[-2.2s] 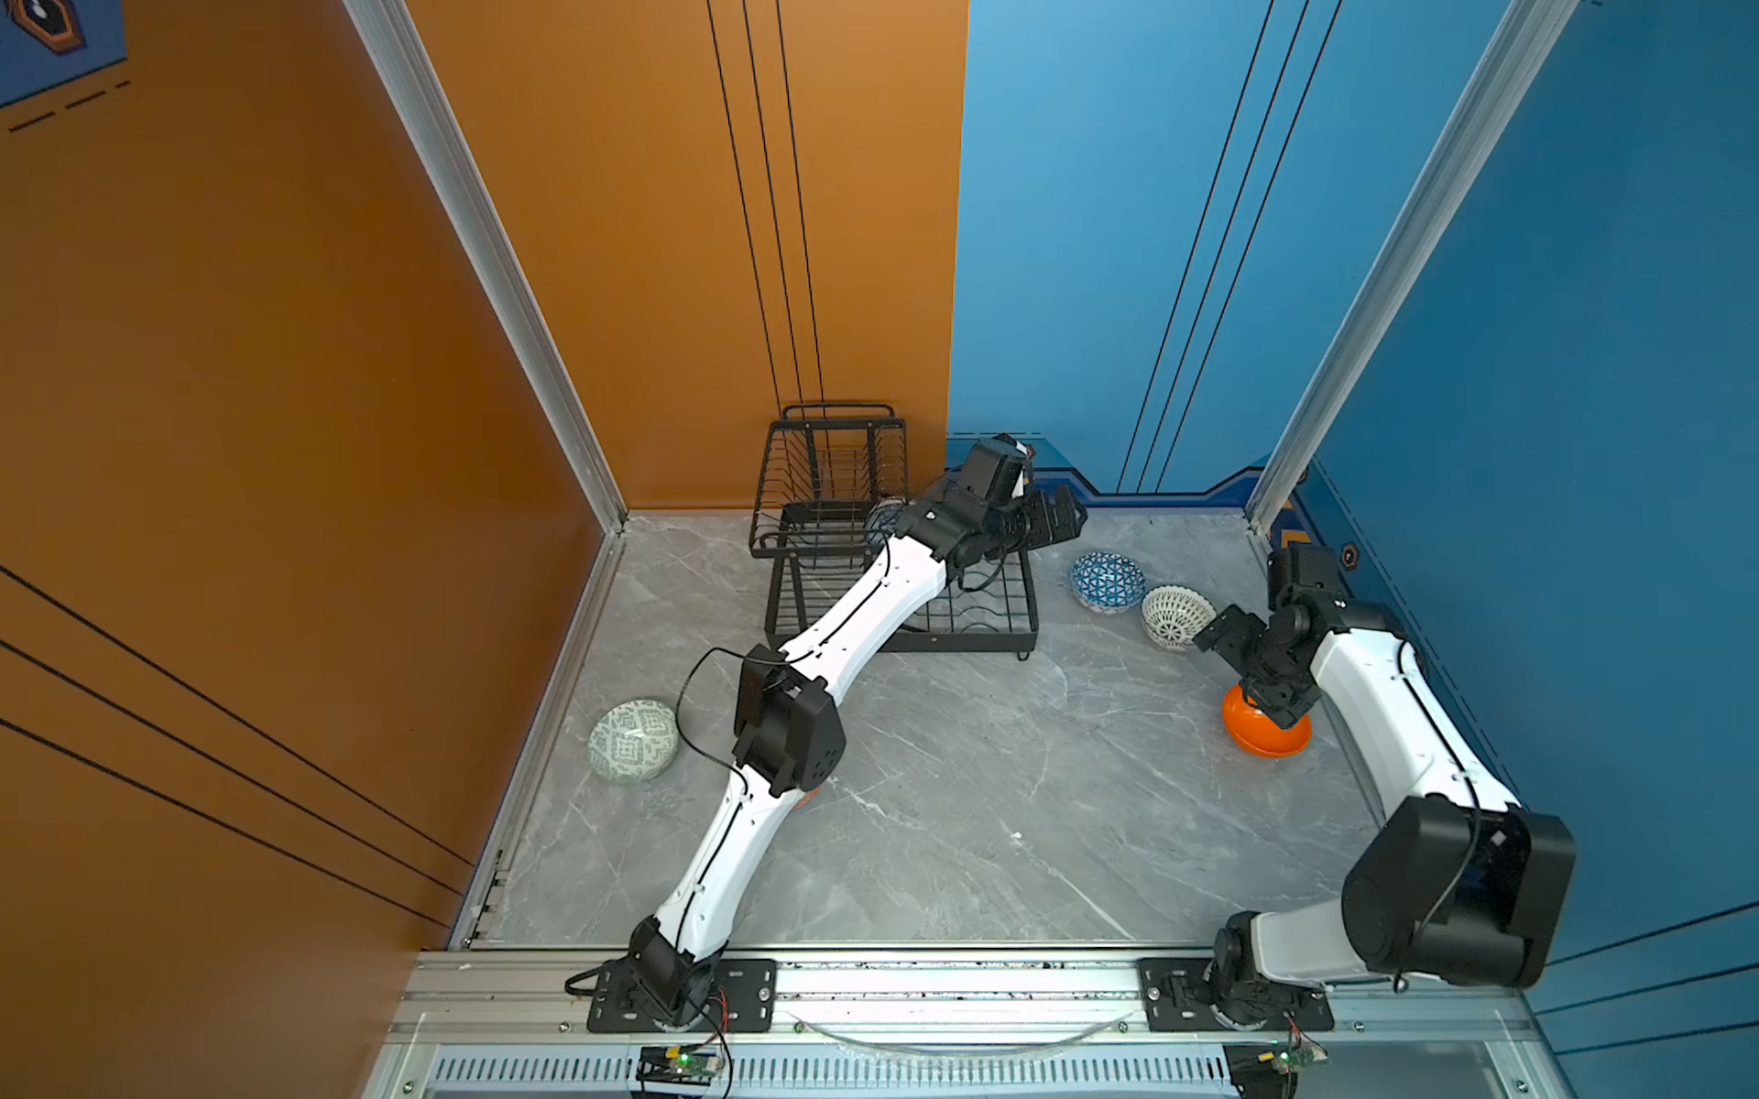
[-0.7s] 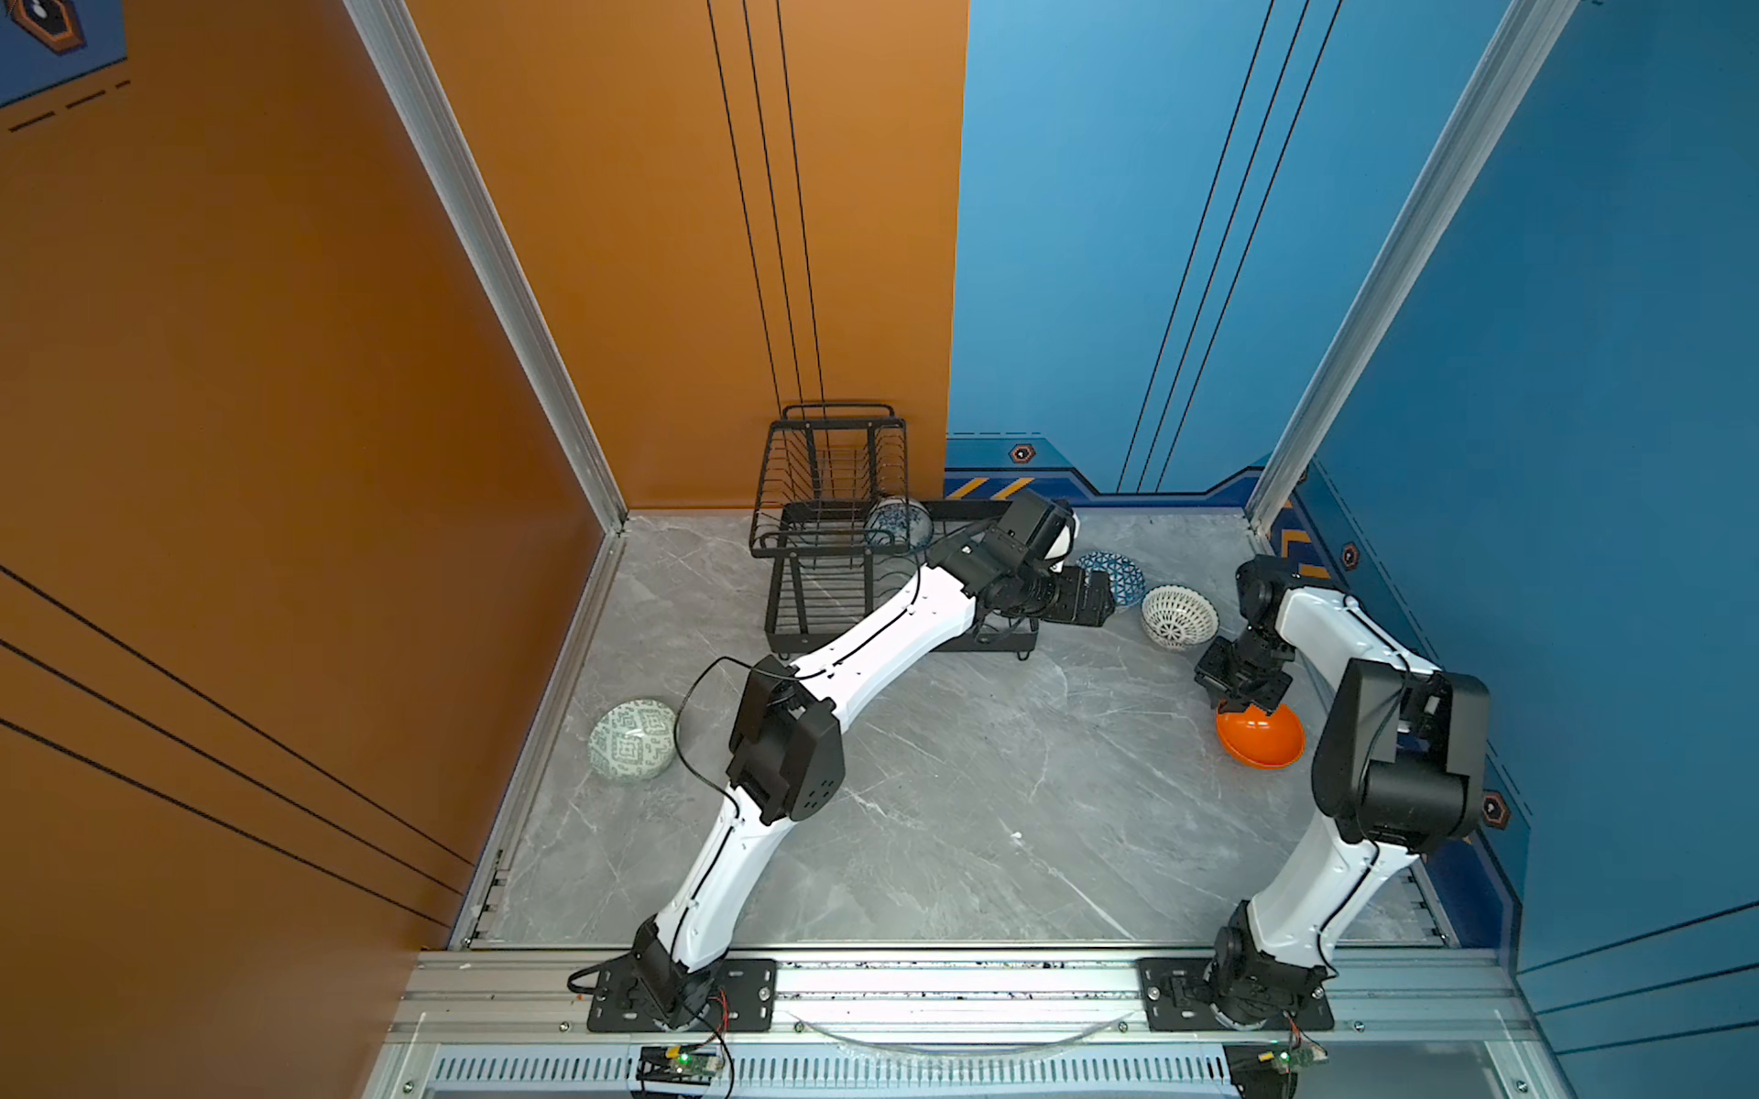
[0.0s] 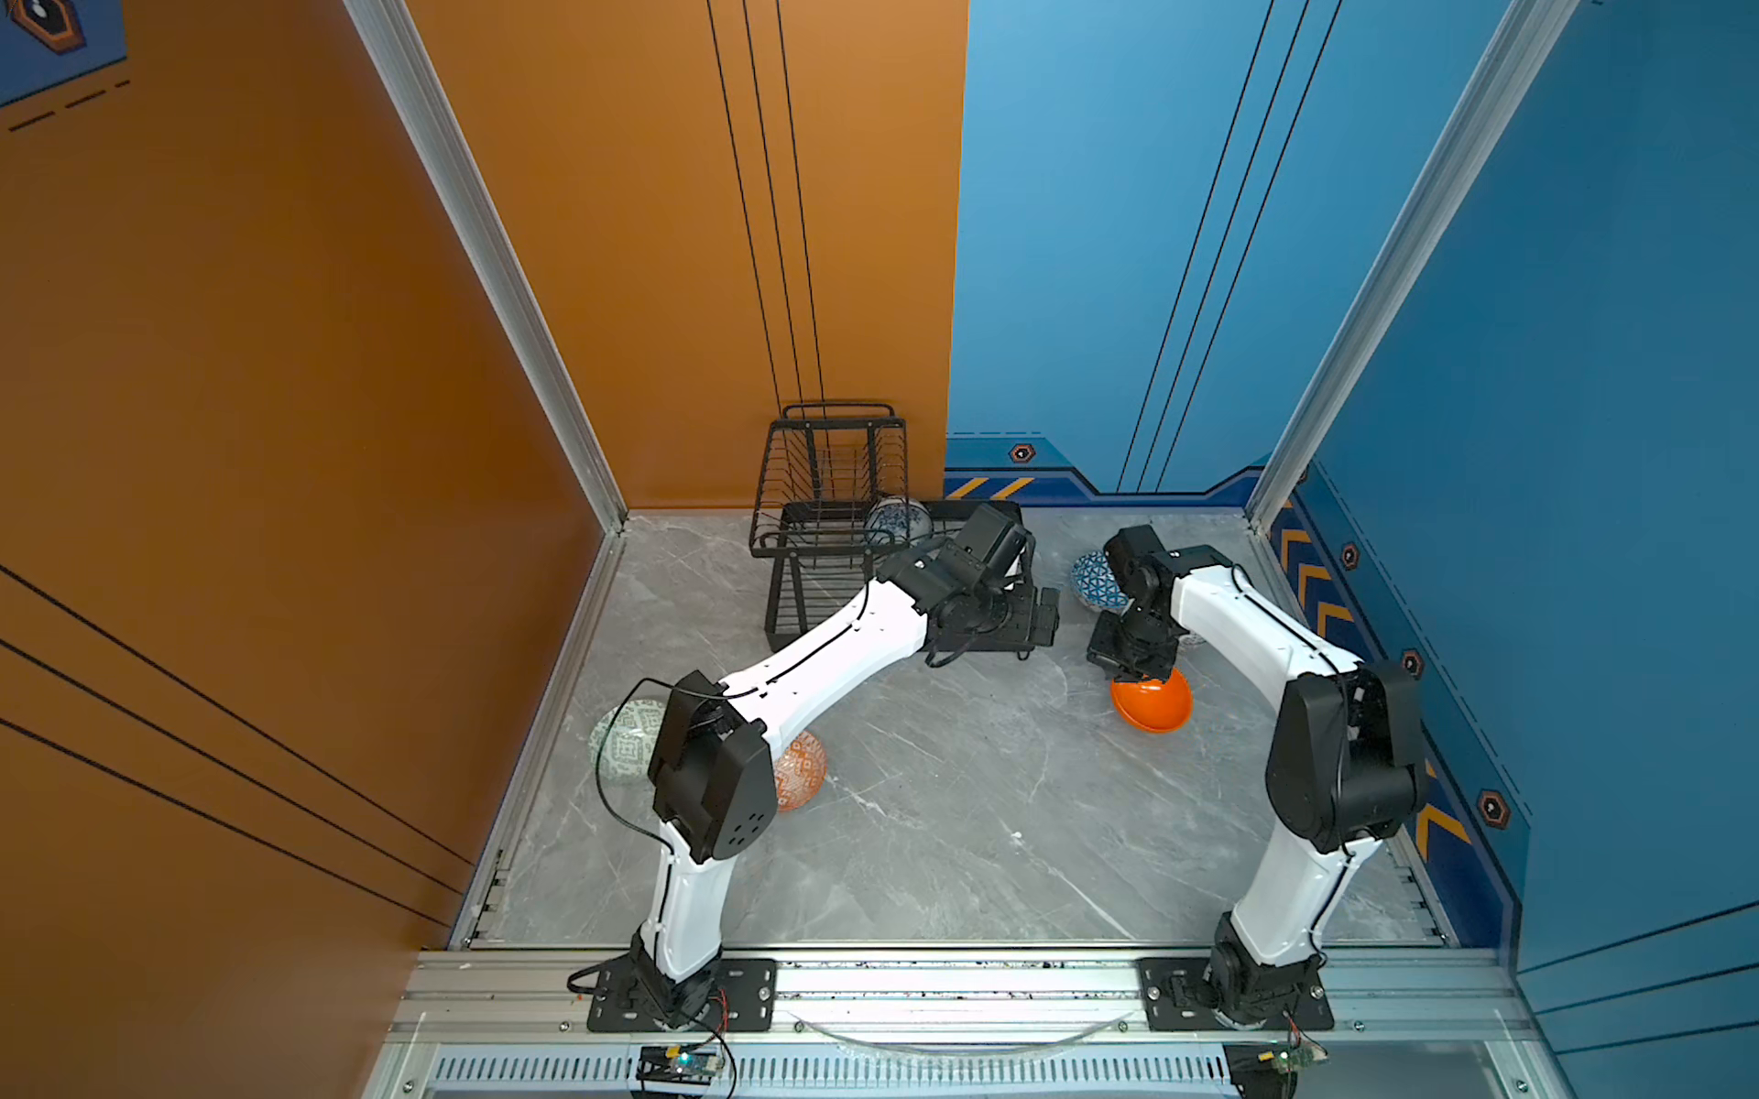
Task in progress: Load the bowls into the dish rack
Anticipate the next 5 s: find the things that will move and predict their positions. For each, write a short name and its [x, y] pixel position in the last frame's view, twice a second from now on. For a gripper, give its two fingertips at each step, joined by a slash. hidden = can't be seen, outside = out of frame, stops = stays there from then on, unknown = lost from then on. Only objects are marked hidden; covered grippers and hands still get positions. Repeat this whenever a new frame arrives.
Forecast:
orange bowl: [1152, 698] [1101, 685] [1070, 678] [1064, 676] [1066, 676] [1066, 676] [1066, 676] [1066, 676] [1066, 676] [1053, 607] [1036, 529]
robot's left gripper: [988, 615]/[1055, 622] [947, 632]/[1014, 638] [935, 630]/[1002, 635] [939, 635]/[1006, 641] [954, 646]/[1020, 653] [986, 668]/[1050, 670] [1003, 673]/[1050, 669] [1023, 675]/[1042, 673] [1030, 678]/[1033, 677] [1017, 625]/[1019, 625] [985, 522]/[988, 522]
robot's right gripper: [1109, 678]/[1112, 679] [1047, 674]/[1049, 675] [1031, 667]/[1034, 669] [1018, 670]/[1031, 675] [1040, 632]/[1074, 650] [1084, 612]/[1142, 650] [1108, 621]/[1166, 663] [1125, 622]/[1180, 669] [1120, 612]/[1171, 661] [1122, 550]/[1164, 607] [1103, 456]/[1130, 523]

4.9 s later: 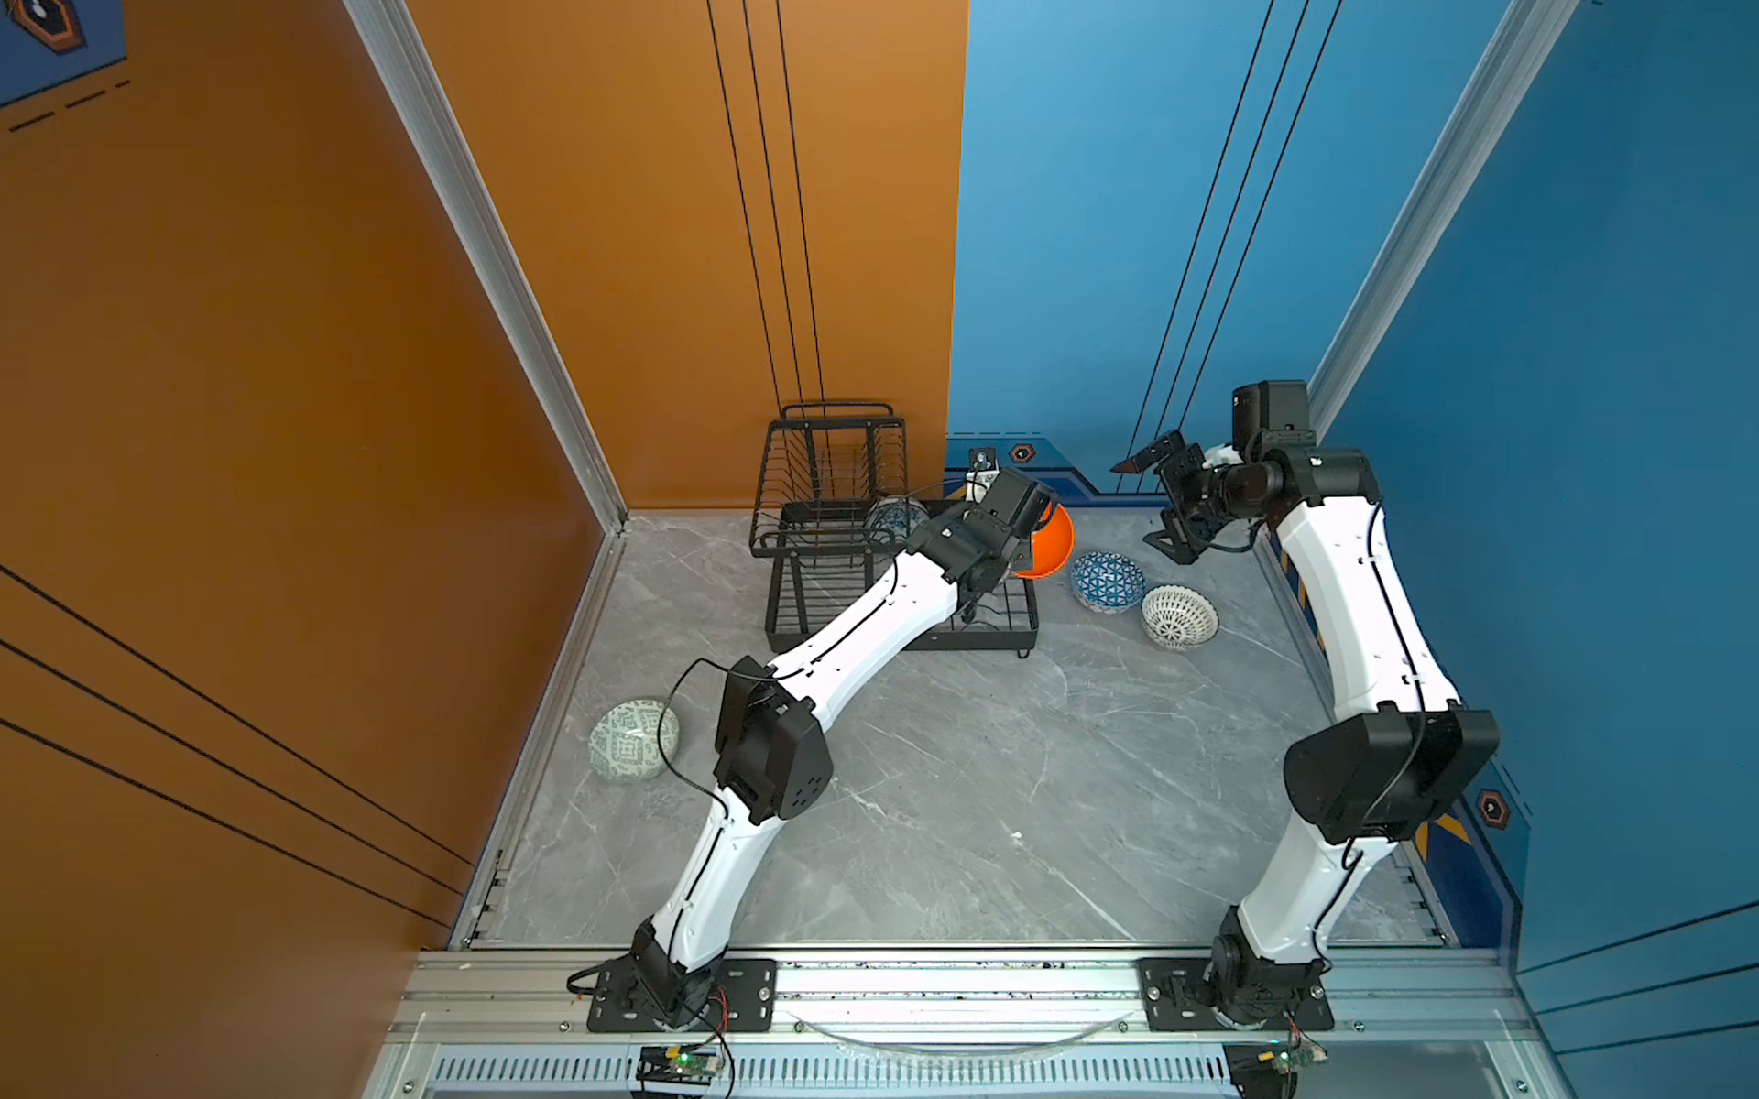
orange bowl: [1039, 539] [1023, 489] [1031, 497] [1040, 505] [1042, 506] [1047, 507] [1039, 506] [987, 506] [943, 516] [928, 543] [903, 539]
robot's left gripper: [991, 533]/[994, 533] [974, 487]/[977, 487] [997, 500]/[1001, 501] [998, 495]/[1001, 496] [994, 500]/[998, 500] [980, 483]/[1013, 486] [911, 471]/[989, 467] [807, 497]/[874, 468] [772, 503]/[830, 461] stops
robot's right gripper: [1114, 470]/[1144, 536] [1048, 443]/[1070, 508] [1032, 440]/[1045, 491] [1029, 463]/[1035, 486] [1020, 471]/[1020, 473] [1031, 476]/[1032, 478] [1023, 464]/[1024, 467] [976, 505]/[976, 507] [929, 499]/[930, 501] [916, 516]/[917, 517] [893, 514]/[894, 515]

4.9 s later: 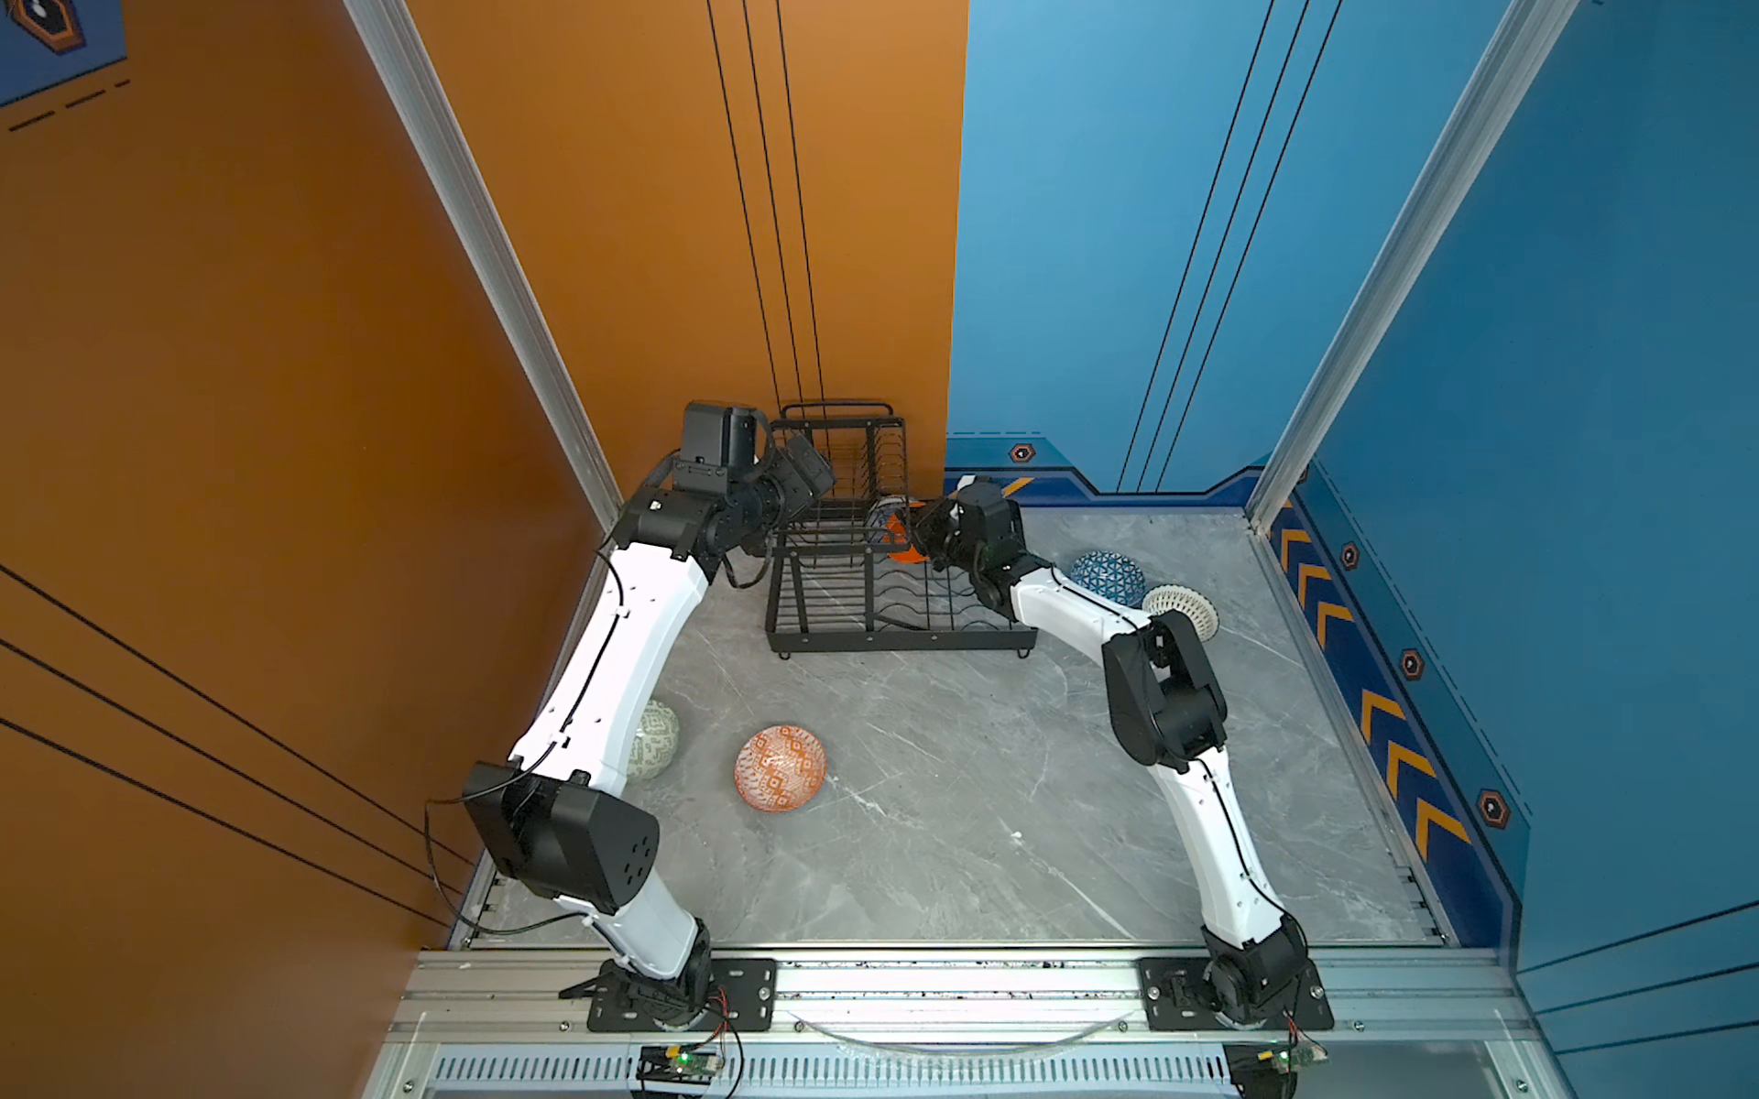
robot's right gripper: [899, 512]/[900, 513] [882, 519]/[882, 521] [878, 514]/[879, 516] [876, 514]/[877, 516] [880, 519]/[880, 521] [882, 531]/[883, 533] [883, 532]/[885, 538] [885, 531]/[890, 549] [897, 529]/[904, 552] [912, 526]/[922, 553] [946, 493]/[968, 542]

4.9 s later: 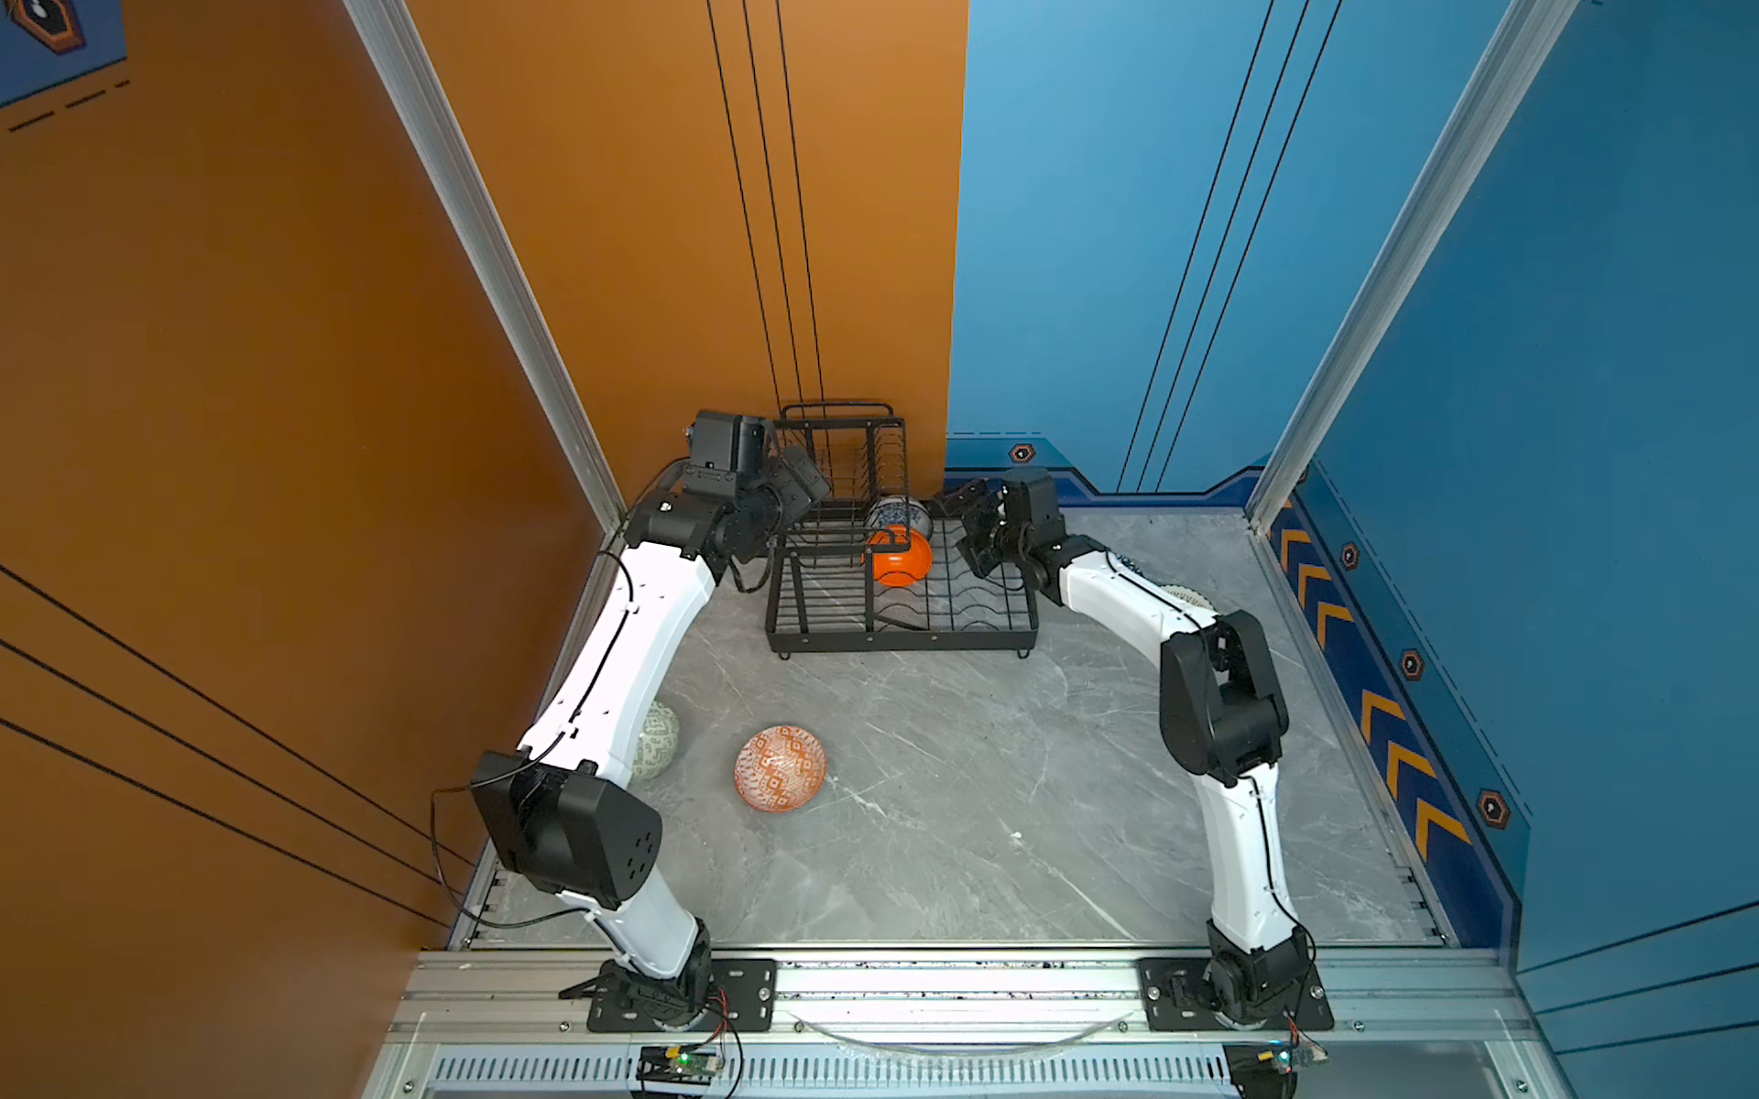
white bowl with dark lattice pattern: [1179, 615] [1179, 615] [1179, 615] [1179, 615] [1179, 615] [1178, 621] [1176, 635] [1166, 649] [1125, 663] [1085, 678] [1069, 684]
robot's left gripper: [766, 522]/[820, 475] [788, 479]/[845, 436] [917, 478]/[987, 463] [1000, 519]/[1071, 519] [1004, 541]/[1073, 539] [1000, 550]/[1069, 549] [1003, 551]/[1071, 552] [992, 586]/[1060, 590] [942, 595]/[1015, 598] [922, 609]/[994, 608] [934, 613]/[1005, 609]
robot's right gripper: [938, 496]/[959, 542] [1010, 491]/[1039, 540] [1084, 519]/[1122, 568] [1142, 567]/[1190, 610] [1139, 614]/[1187, 629] [1126, 624]/[1163, 628] [1140, 632]/[1150, 633] [1119, 655]/[1122, 655] [1050, 704]/[1053, 703] [1025, 718]/[1039, 717] [1024, 695]/[1052, 695]

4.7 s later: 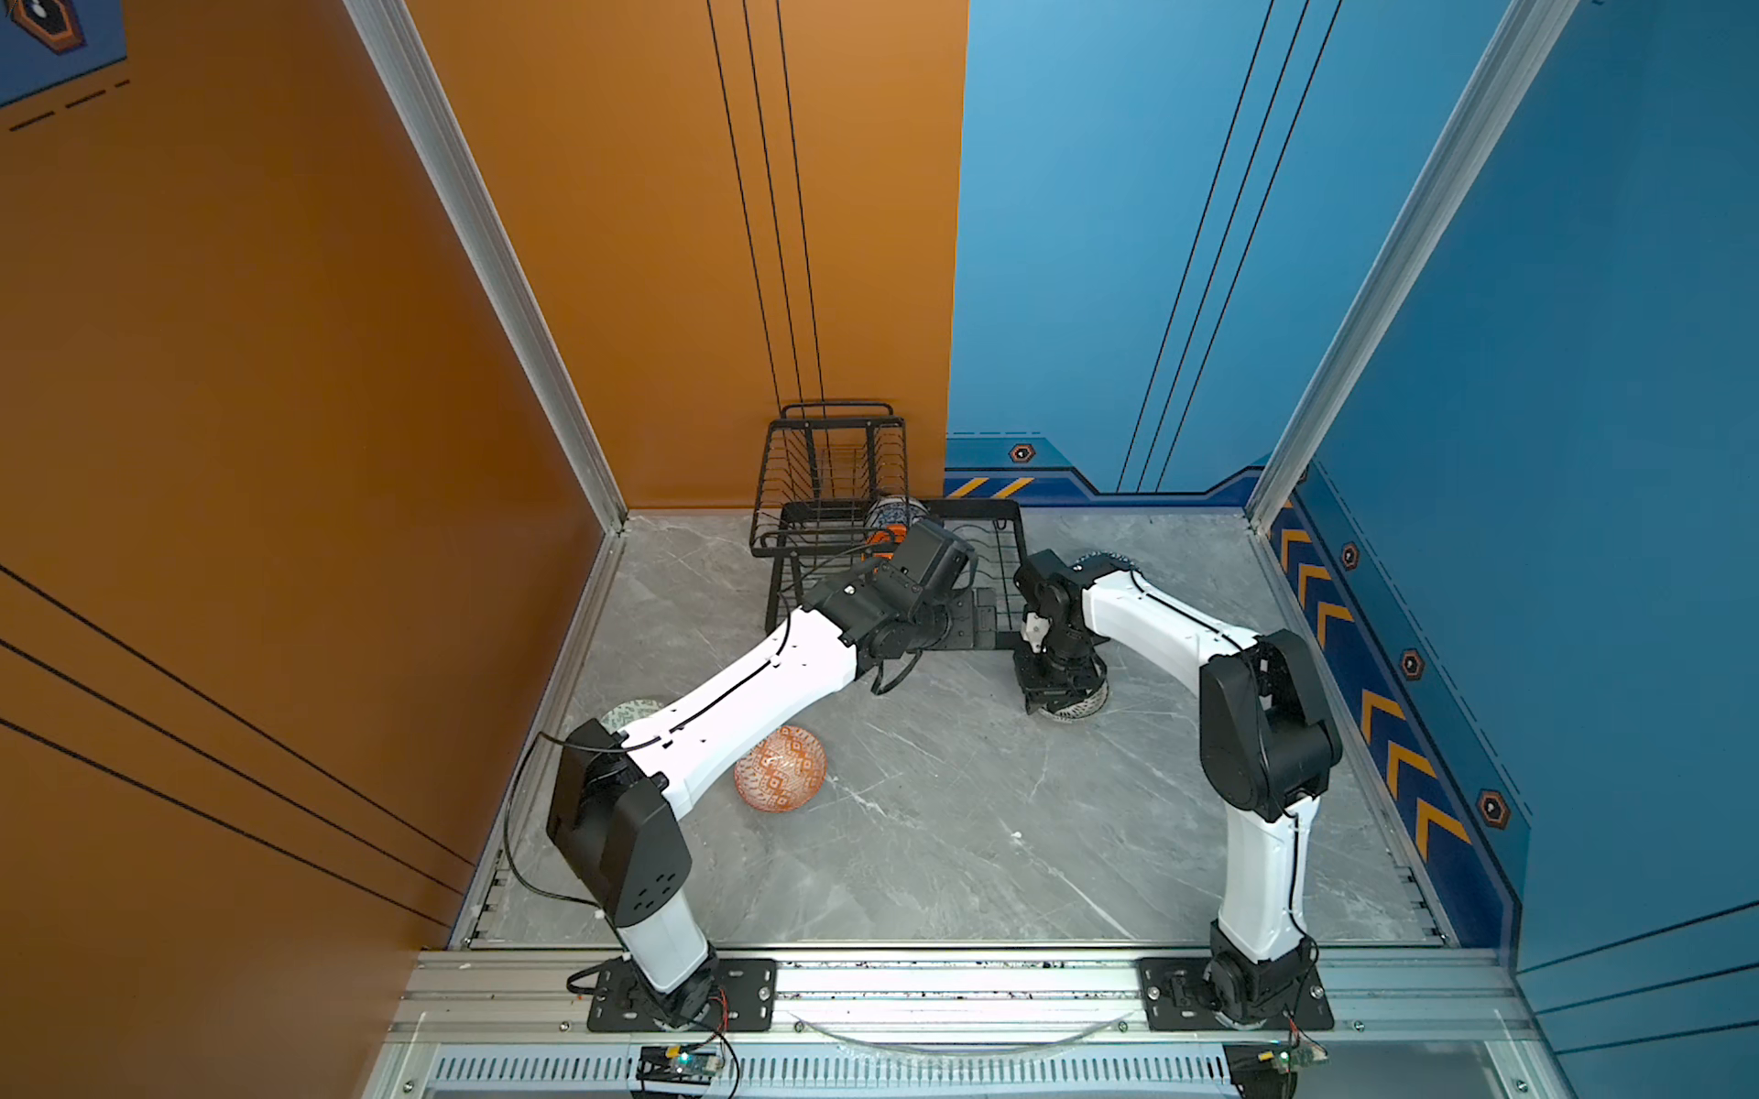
white bowl with dark lattice pattern: [1069, 684] [1069, 684] [1069, 684] [1069, 684] [1072, 689] [1068, 678] [1060, 612] [1053, 520] [1051, 478] stops
robot's left gripper: [921, 621]/[993, 618] [947, 615]/[1017, 612] [978, 651]/[1046, 657] [1011, 680]/[1061, 683] [1026, 698]/[1050, 698] [1034, 691]/[1038, 691] [1013, 564]/[1016, 564] [1002, 480]/[1007, 480] [1000, 446]/[1004, 446] [1005, 460]/[1010, 460] [1006, 467]/[1011, 467]
robot's right gripper: [1028, 711]/[1048, 711] [1036, 676]/[1072, 681] [1074, 628]/[1136, 654] [1098, 619]/[1159, 654] [1110, 618]/[1170, 657] [1115, 612]/[1172, 653] [1130, 502]/[1170, 560] [1128, 405]/[1141, 477] [1096, 391]/[1099, 463] [1063, 414]/[1063, 454] [1046, 434]/[1046, 438]

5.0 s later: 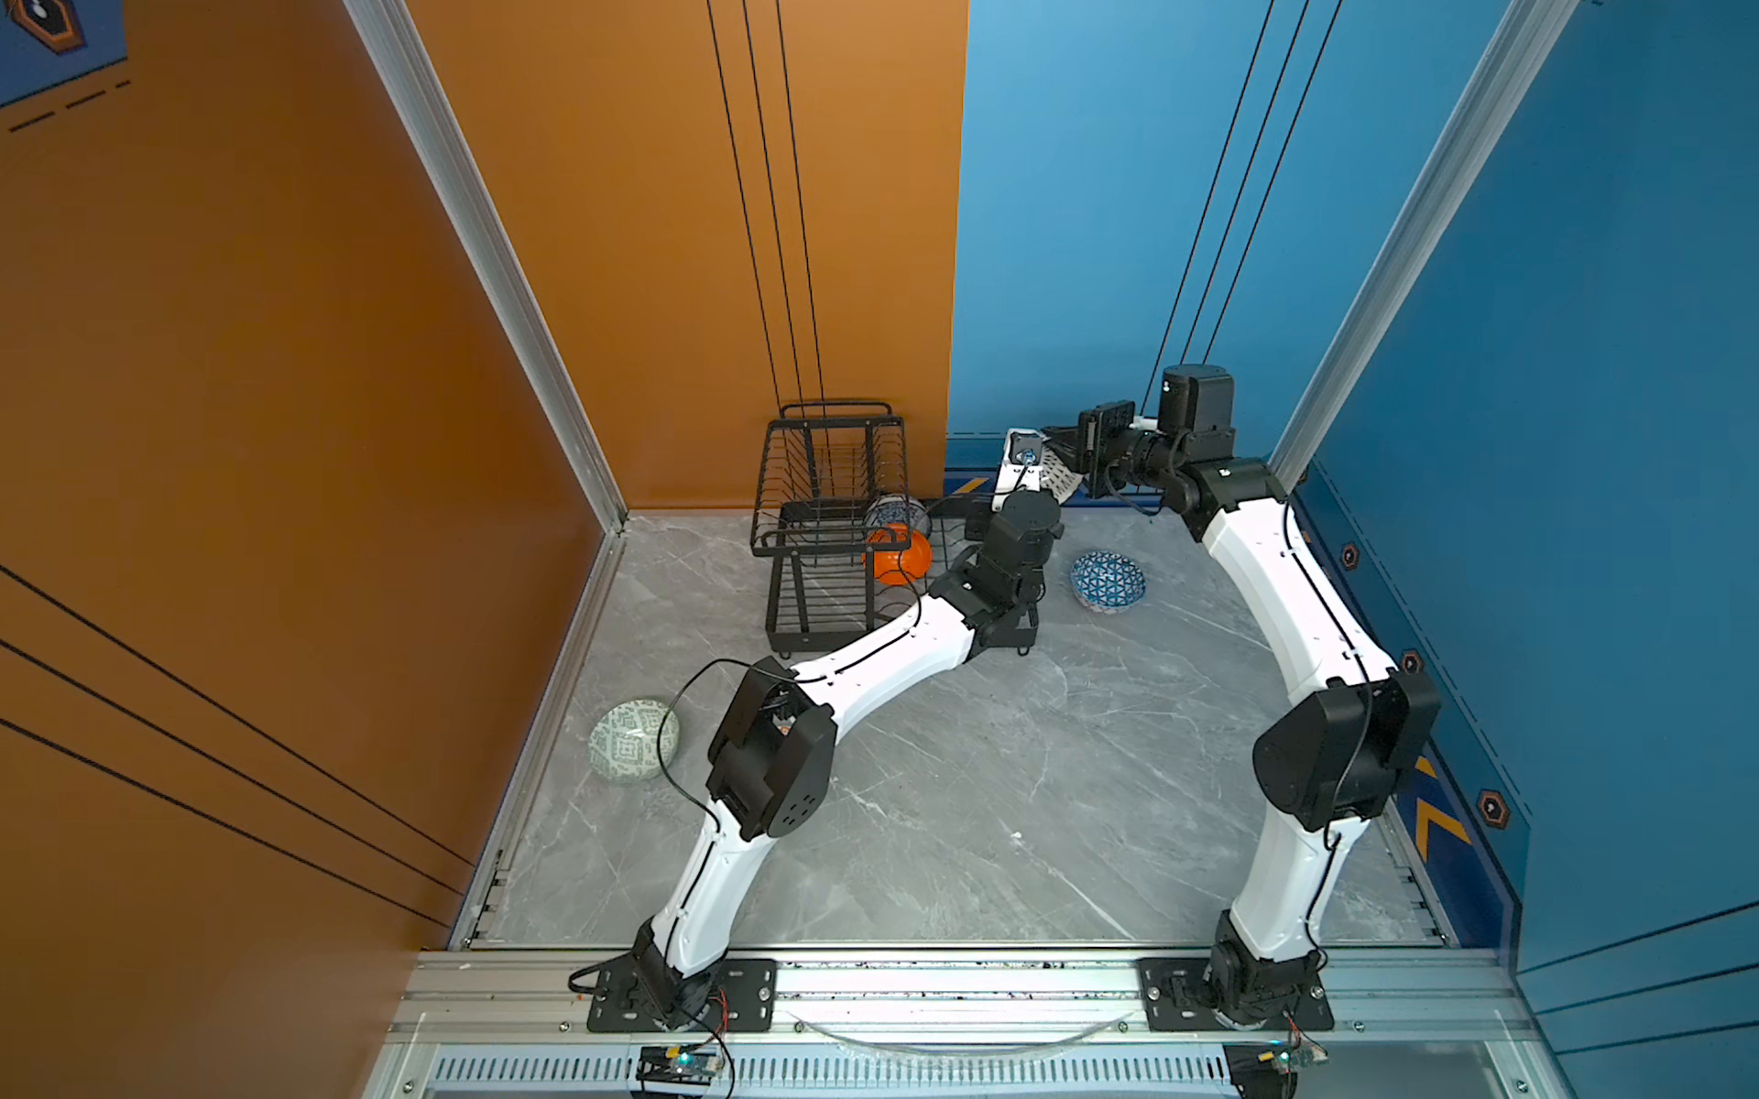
white bowl with dark lattice pattern: [1053, 470] [1036, 496] [1019, 523] [994, 548] [942, 570] [915, 584] [899, 572] stops
robot's left gripper: [1006, 467]/[1011, 467] [985, 460]/[1031, 463] [925, 461]/[1007, 460] [802, 484]/[872, 454] [755, 512]/[816, 470] [744, 521]/[804, 476] [740, 524]/[799, 480] [738, 533]/[796, 488] stops
robot's right gripper: [1045, 434]/[1045, 438] [1049, 434]/[1049, 437] [1048, 456]/[1048, 458] [981, 513]/[982, 515] [934, 542]/[934, 544] [913, 555]/[913, 557] [894, 541]/[894, 543] [885, 544]/[885, 546] [887, 554]/[888, 556] [889, 558]/[889, 567] [895, 557]/[897, 575]

